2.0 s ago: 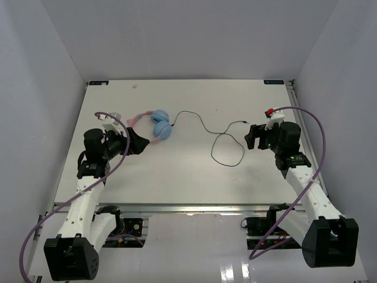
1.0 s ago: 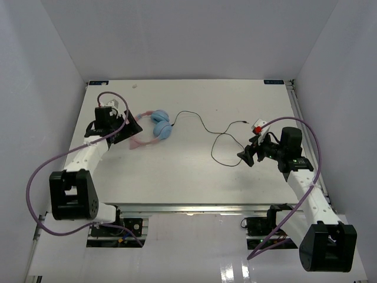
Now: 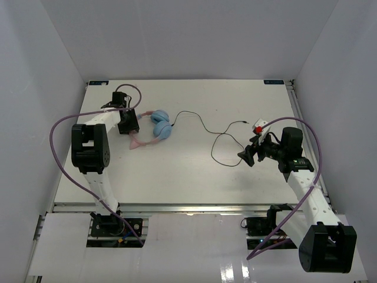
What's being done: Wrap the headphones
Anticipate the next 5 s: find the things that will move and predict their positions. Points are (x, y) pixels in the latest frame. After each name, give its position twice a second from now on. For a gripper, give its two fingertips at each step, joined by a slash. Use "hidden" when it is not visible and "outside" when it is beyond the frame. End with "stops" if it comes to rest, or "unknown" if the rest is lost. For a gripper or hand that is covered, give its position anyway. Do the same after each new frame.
pink and blue cat-ear headphones: (153, 127) (156, 127) (161, 126) (166, 133) (170, 137) (172, 136) (173, 136) (187, 147) (205, 156) (216, 163) (218, 163)
thin black headphone cable: (215, 136) (216, 135) (217, 134) (219, 141) (221, 145) (221, 146) (221, 143) (226, 131) (227, 141) (227, 153) (227, 156)
robot's left gripper: (130, 133)/(138, 131) (134, 132)/(136, 132) (137, 132)/(138, 132) (142, 137)/(144, 137) (148, 140)/(150, 140) (151, 139)/(153, 139) (149, 137)/(150, 137) (162, 146)/(164, 146) (183, 150)/(185, 151) (197, 154)/(199, 154) (197, 153)/(199, 154)
robot's right gripper: (238, 153)/(249, 140) (238, 153)/(249, 140) (234, 170)/(237, 151) (226, 133)/(230, 112) (212, 133)/(215, 116) (204, 149)/(205, 132) (212, 139)/(212, 138) (231, 111)/(231, 111) (225, 119)/(226, 119) (216, 129)/(216, 129) (217, 132)/(217, 131)

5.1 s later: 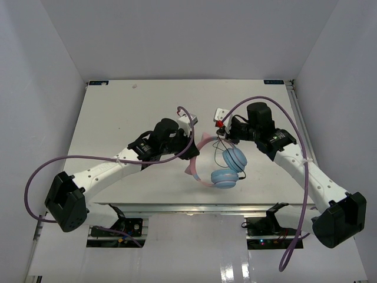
pink and blue cat-ear headphones: (219, 163) (220, 162) (222, 157) (223, 154) (227, 152) (227, 155) (224, 159) (220, 165) (217, 168) (211, 168) (213, 159)
thin black headphone cable: (227, 156) (229, 151) (229, 148) (229, 145) (227, 143) (225, 145) (225, 150) (226, 156) (225, 161) (222, 161) (219, 157)
robot's left gripper: (198, 152)/(199, 153) (198, 155)/(200, 156) (201, 149)/(203, 150) (199, 146)/(201, 147) (206, 147)/(208, 148) (207, 146)/(209, 147) (201, 148)/(202, 150) (201, 150)/(203, 151) (195, 154)/(197, 155) (188, 153)/(190, 154) (190, 144)/(192, 145)
robot's right gripper: (216, 132)/(216, 132) (214, 124)/(214, 124) (220, 118)/(220, 118) (214, 117)/(214, 117) (215, 119)/(216, 119) (213, 122)/(214, 121) (215, 122)/(216, 120) (219, 119)/(221, 116) (214, 126)/(220, 114) (222, 145)/(224, 127) (205, 156)/(204, 139)

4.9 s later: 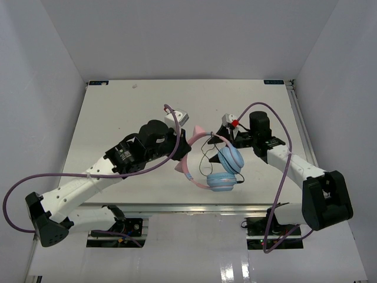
pink and blue cat-ear headphones: (212, 162) (217, 151) (217, 134) (215, 114) (213, 104) (203, 97) (200, 95) (200, 102) (199, 116) (204, 129) (211, 141)
thin black headphone cable: (218, 159) (221, 149) (223, 135) (223, 119) (221, 113) (213, 107) (208, 107) (208, 112) (209, 123) (213, 133) (217, 143)
robot's left gripper: (189, 147)/(191, 148) (192, 137)/(194, 138) (190, 123)/(192, 124) (182, 105)/(185, 106) (181, 100)/(184, 100) (169, 98)/(172, 98) (171, 104)/(173, 103) (176, 107)/(178, 106) (171, 122)/(173, 121) (179, 130)/(181, 130) (186, 138)/(188, 138)
robot's right gripper: (209, 159)/(208, 142) (197, 150)/(196, 133) (197, 154)/(196, 149) (204, 168)/(202, 161) (207, 175)/(206, 172) (209, 158)/(209, 158) (216, 155)/(216, 154) (213, 157)/(213, 157) (223, 133)/(223, 133) (225, 127)/(225, 127) (221, 122)/(221, 121)

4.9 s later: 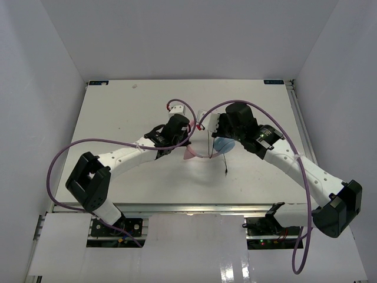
pink and blue cat-ear headphones: (211, 139) (210, 151) (213, 151) (213, 150) (217, 137) (221, 133) (221, 130) stops
thin black headphone cable: (217, 142) (221, 149) (220, 147) (219, 147) (219, 137) (217, 131) (219, 128) stops
robot's left gripper: (186, 138)/(188, 138) (187, 146)/(189, 146) (189, 142)/(191, 143) (191, 140)/(193, 141) (192, 127)/(194, 128) (195, 124)/(197, 124) stops
robot's right gripper: (221, 123)/(221, 121) (220, 115)/(221, 113) (224, 117)/(225, 115) (217, 129)/(217, 127) (208, 142)/(208, 138) (207, 147)/(207, 138) (212, 146)/(214, 137) (209, 145)/(215, 133) (202, 143)/(206, 134) (204, 140)/(204, 140) (229, 127)/(229, 127)

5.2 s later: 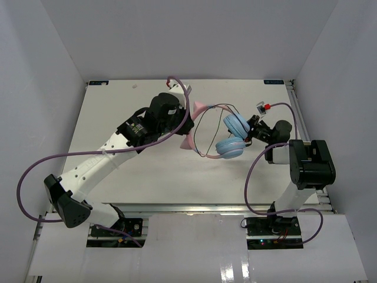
pink and blue cat-ear headphones: (218, 131) (218, 118) (215, 105) (213, 108) (206, 122) (207, 137) (208, 149) (207, 159) (206, 162) stops
thin black headphone cable: (220, 128) (219, 119) (217, 113) (212, 115) (208, 124) (208, 137) (208, 148) (207, 158) (207, 160) stops
robot's left gripper: (191, 123)/(194, 124) (188, 111)/(190, 111) (186, 104)/(188, 103) (183, 111)/(185, 111) (179, 123)/(182, 122) (183, 135)/(185, 135) (185, 142)/(187, 143) (186, 149)/(188, 150) (186, 152)/(188, 153) (185, 154)/(187, 154) (183, 157)/(186, 157)
robot's right gripper: (229, 129)/(229, 128) (224, 142)/(224, 142) (218, 150)/(218, 150) (210, 153)/(210, 152) (212, 145)/(212, 145) (213, 143)/(213, 143) (208, 145)/(207, 145) (201, 151)/(200, 150) (201, 153)/(201, 152) (206, 152)/(206, 150) (206, 157)/(206, 150)

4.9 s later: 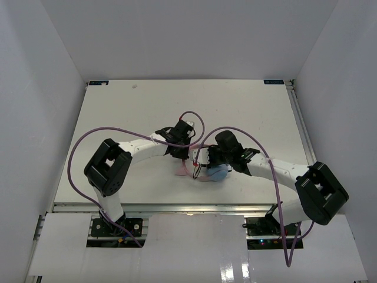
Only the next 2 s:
robot's left gripper: (184, 157)/(186, 157) (178, 150)/(193, 152) (173, 142)/(191, 146) (168, 147)/(186, 152) (161, 153)/(176, 161)
robot's right gripper: (206, 157)/(206, 151) (209, 156)/(210, 139) (213, 150)/(218, 130) (220, 143)/(228, 127) (244, 134)/(260, 124)

